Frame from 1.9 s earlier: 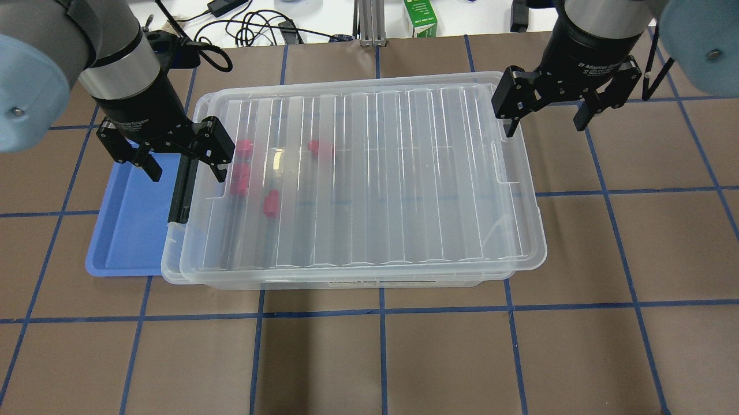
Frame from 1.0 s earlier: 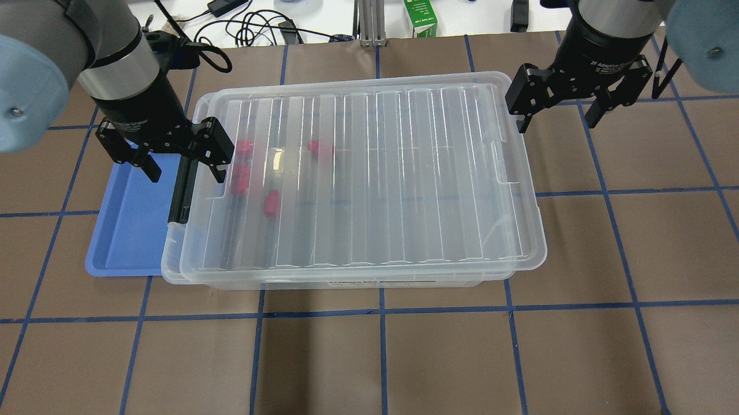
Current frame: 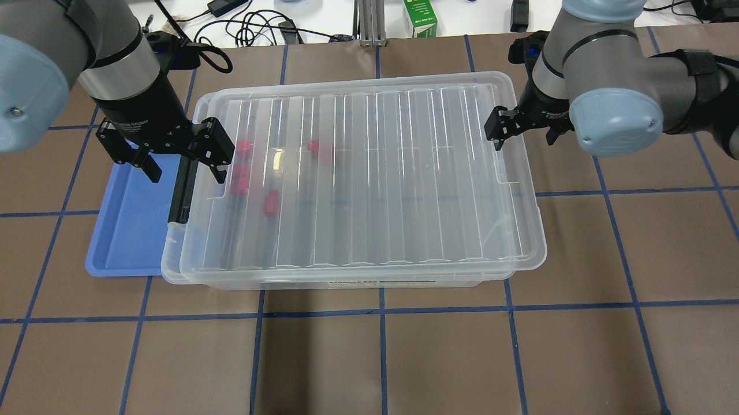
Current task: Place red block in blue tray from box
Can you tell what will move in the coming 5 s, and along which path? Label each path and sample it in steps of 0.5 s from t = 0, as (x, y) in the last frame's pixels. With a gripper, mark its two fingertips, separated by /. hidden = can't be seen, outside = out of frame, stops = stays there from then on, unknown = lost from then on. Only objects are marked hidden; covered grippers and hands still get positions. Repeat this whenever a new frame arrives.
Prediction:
clear plastic box lid: (360, 178) (366, 178) (384, 177) (420, 176) (447, 175) (479, 175) (489, 175) stops
robot's left gripper: (162, 178)/(221, 178) (162, 179)/(221, 179) (161, 180)/(220, 180) (161, 179)/(220, 180) (161, 179)/(220, 180) (161, 179)/(220, 179) (163, 173)/(221, 172) (178, 169)/(233, 166) (206, 181)/(251, 178) (230, 192)/(268, 188) (242, 202)/(278, 198)
robot's right gripper: (499, 145)/(547, 141) (512, 143)/(560, 139) (535, 142)/(583, 136) (570, 141)/(618, 131) (595, 140)/(643, 129) (625, 142)/(673, 129) (639, 143)/(688, 131) (642, 138)/(691, 125) (669, 109)/(726, 96) (698, 102)/outside (603, 98)/(670, 91)

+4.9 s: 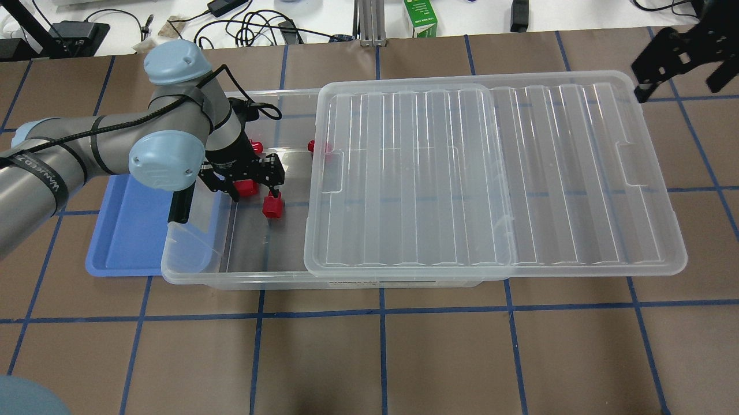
red block: (273, 204) (273, 204) (270, 199) (267, 194) (245, 179) (191, 151) (135, 130) (131, 155) (138, 180) (149, 189) (154, 193)
robot's left gripper: (240, 199)/(276, 195) (248, 209)/(282, 205) (254, 212)/(287, 209) (266, 211)/(280, 209) (259, 189)/(274, 187) (221, 150)/(239, 148) (133, 138)/(152, 137) (110, 164)/(126, 164) (138, 186)/(153, 186) (149, 197)/(163, 196) (154, 201)/(167, 201)
robot's right gripper: (640, 97)/(707, 88) (550, 101)/(614, 95) (541, 100)/(605, 94) (542, 97)/(605, 91) (543, 97)/(606, 90) (546, 98)/(609, 91) (582, 98)/(647, 87) (705, 101)/outside outside (702, 160)/outside (679, 171)/(730, 167)

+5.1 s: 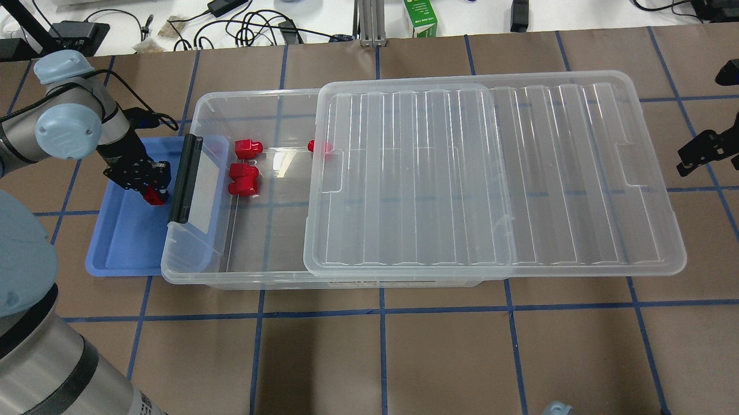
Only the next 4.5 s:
clear plastic box lid: (490, 175) (462, 175) (433, 175) (408, 176) (384, 177) (359, 178) stops
robot's left gripper: (154, 201)/(168, 201) (143, 197)/(173, 196) (121, 174)/(159, 174) (84, 144)/(130, 144) (104, 128)/(158, 124) (143, 147)/(201, 138) (154, 167)/(213, 159) (153, 171)/(213, 164) stops
robot's right gripper: (670, 170)/(721, 166) (634, 165)/(683, 161) (601, 159)/(651, 157) (564, 154)/(614, 151) (537, 152)/(586, 149) (527, 152)/(576, 148) (540, 127)/(591, 121) (553, 115)/(614, 109) (516, 124)/(578, 117) (511, 124)/(573, 118)

